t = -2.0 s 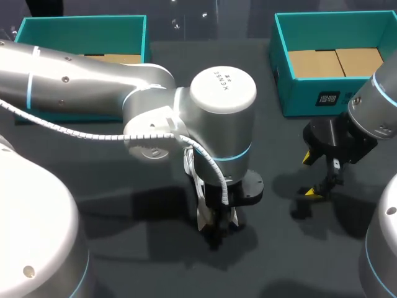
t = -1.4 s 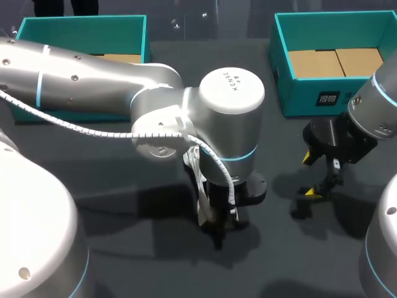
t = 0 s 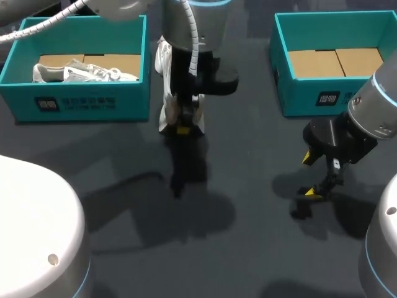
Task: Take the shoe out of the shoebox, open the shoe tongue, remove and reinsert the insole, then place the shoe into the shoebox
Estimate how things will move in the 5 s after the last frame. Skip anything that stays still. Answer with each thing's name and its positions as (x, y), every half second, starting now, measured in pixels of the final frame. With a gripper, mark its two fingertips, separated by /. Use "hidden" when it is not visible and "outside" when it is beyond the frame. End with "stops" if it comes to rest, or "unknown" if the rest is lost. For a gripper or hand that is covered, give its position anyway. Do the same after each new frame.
beige sneaker: (180, 86) (174, 73) (117, 35) (91, 23) (70, 12) (65, 9) (54, 6) (57, 5) (63, 6) (68, 10) (72, 16)
robot's left gripper: (183, 127)/(183, 133) (173, 114)/(172, 119) (108, 67)/(107, 71) (86, 56)/(85, 59) (43, 31)/(41, 34) (43, 28)/(41, 31) (28, 20)/(25, 23) (17, 13)/(13, 15) (15, 13)/(9, 15) (10, 8)/(4, 8) (17, 18)/(11, 17)

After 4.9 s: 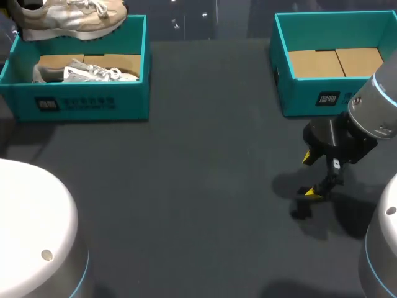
beige sneaker: (71, 14) (74, 21) (78, 28) (82, 36) (87, 44) (90, 48) (91, 51) (91, 53) stops
robot's left gripper: (15, 16)/(9, 15) (20, 16)/(14, 15) (26, 26)/(21, 25) (32, 37)/(27, 36) (40, 42)/(34, 41) (45, 47)/(40, 46) (48, 51)/(43, 50) (50, 53)/(44, 52) (56, 50)/(39, 48) (58, 36)/(30, 34) (50, 36)/(19, 34)

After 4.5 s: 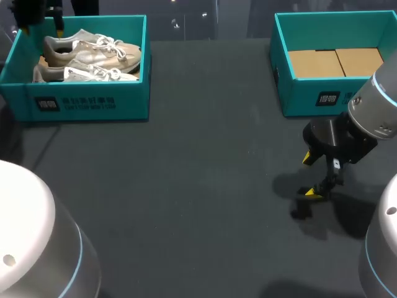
white and navy sneaker: (84, 81) (84, 81) (84, 81) (84, 81) (84, 81) (84, 81) (85, 81) (85, 81) (85, 78) (82, 73) (73, 58)
robot's left gripper: (58, 36)/(30, 34) (50, 36)/(19, 34) (42, 45)/(10, 43) (39, 48)/(7, 48) (43, 66)/(12, 65) (48, 80)/(19, 79) (49, 84)/(27, 84) (47, 86)/(31, 86) (42, 88)/(36, 88) (37, 84)/(33, 84) (28, 70)/(24, 71)

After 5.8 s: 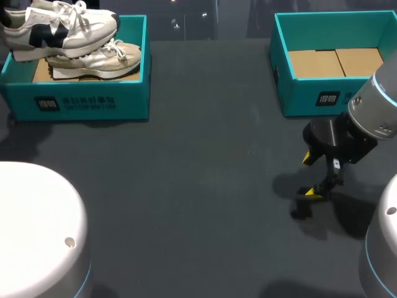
white and navy sneaker: (61, 30) (65, 22) (98, 46) (140, 92) (167, 121) (180, 136) (203, 159) (218, 170) (225, 181) (227, 186) (227, 188)
robot's left gripper: (5, 36)/outside (4, 21)/outside (35, 41)/(29, 39) (82, 90)/(76, 88) (104, 113)/(98, 111) (113, 123)/(108, 121) (142, 146)/(137, 145) (158, 160)/(153, 159) (165, 172)/(160, 171) (168, 180)/(163, 178) (168, 181)/(163, 180)

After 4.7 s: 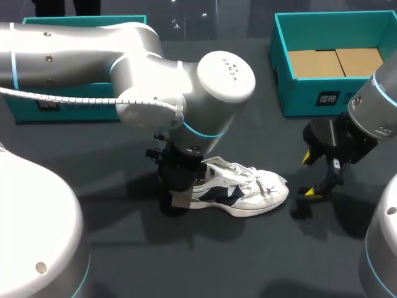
robot's left gripper: (168, 181)/(163, 180) (174, 183)/(161, 180) (189, 164)/(153, 164) (167, 157)/(130, 161) (143, 146)/(109, 162) (131, 147)/(106, 172) (114, 153)/(98, 182) (109, 153)/(100, 183) (117, 158)/(109, 187) (128, 164)/(122, 192) (141, 167)/(136, 196)

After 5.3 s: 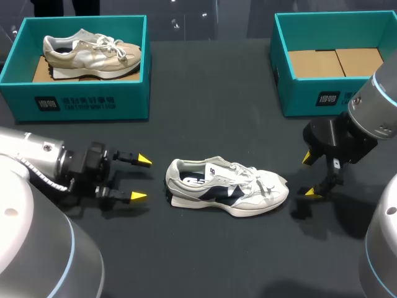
robot's left gripper: (149, 168)/(145, 196) (162, 168)/(158, 196) (172, 170)/(169, 198) (180, 173)/(178, 201) (188, 173)/(186, 201) (194, 173)/(192, 201) stops
robot's right gripper: (309, 196)/(306, 167) (309, 196)/(306, 167) (309, 196)/(306, 167) (309, 196)/(306, 167) (309, 196)/(306, 167) (309, 196)/(306, 167) (309, 196)/(306, 167) (309, 196)/(306, 167) (309, 196)/(306, 167) (286, 182)/(294, 156) (254, 173)/(278, 154)

